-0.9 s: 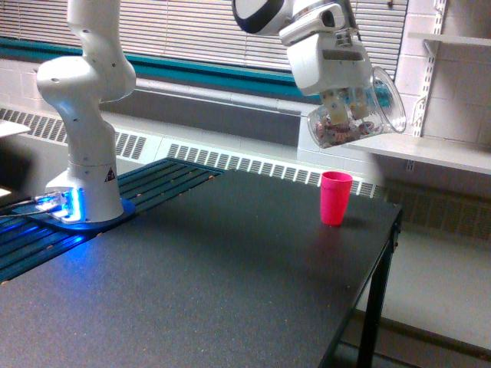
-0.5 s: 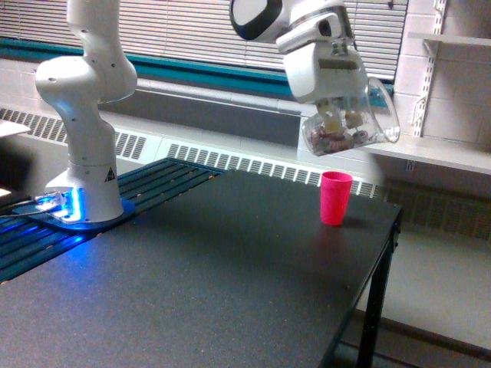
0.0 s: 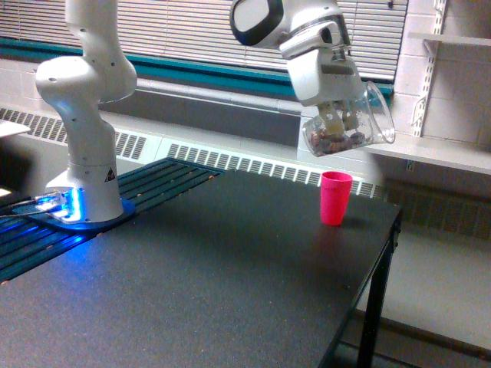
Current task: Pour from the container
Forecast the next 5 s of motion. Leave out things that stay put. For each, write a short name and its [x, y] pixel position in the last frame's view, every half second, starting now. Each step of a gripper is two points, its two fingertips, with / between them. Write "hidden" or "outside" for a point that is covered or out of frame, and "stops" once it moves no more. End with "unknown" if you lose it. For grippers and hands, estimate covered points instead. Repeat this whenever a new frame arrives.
clear plastic cup: [350, 120] [358, 120] [349, 121] [340, 124] [328, 134] [316, 145] [308, 153] [302, 160] [305, 157] [316, 148] [325, 143]
red and white candies: [335, 142] [347, 136] [338, 136] [329, 138] [316, 146] [303, 155] [296, 162] [292, 168] [295, 165] [306, 158] [315, 153]
gripper: [342, 133]/[344, 132] [354, 127]/[355, 127] [354, 124]/[353, 124] [336, 130]/[335, 130] [314, 147]/[314, 147] [309, 151]/[308, 151] [313, 150]/[312, 150] [292, 168]/[290, 168] [304, 159]/[303, 159] [313, 152]/[311, 152] [325, 145]/[323, 146]

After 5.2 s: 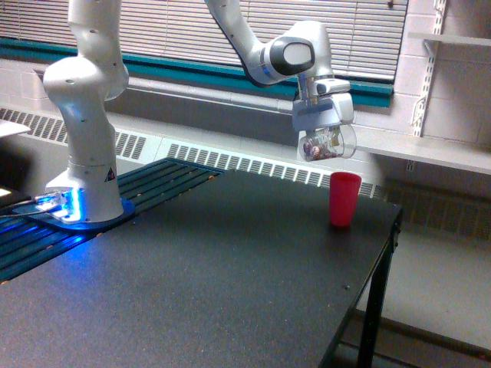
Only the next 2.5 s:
clear plastic cup: [328, 142] [328, 145] [329, 148] [330, 151] stops
red and white candies: [318, 151] [318, 153] [320, 155] [321, 158] [326, 161] [340, 172]
gripper: [326, 146]/[325, 146] [326, 149]/[324, 149] [328, 152]/[325, 152] [328, 156]/[325, 156] stops

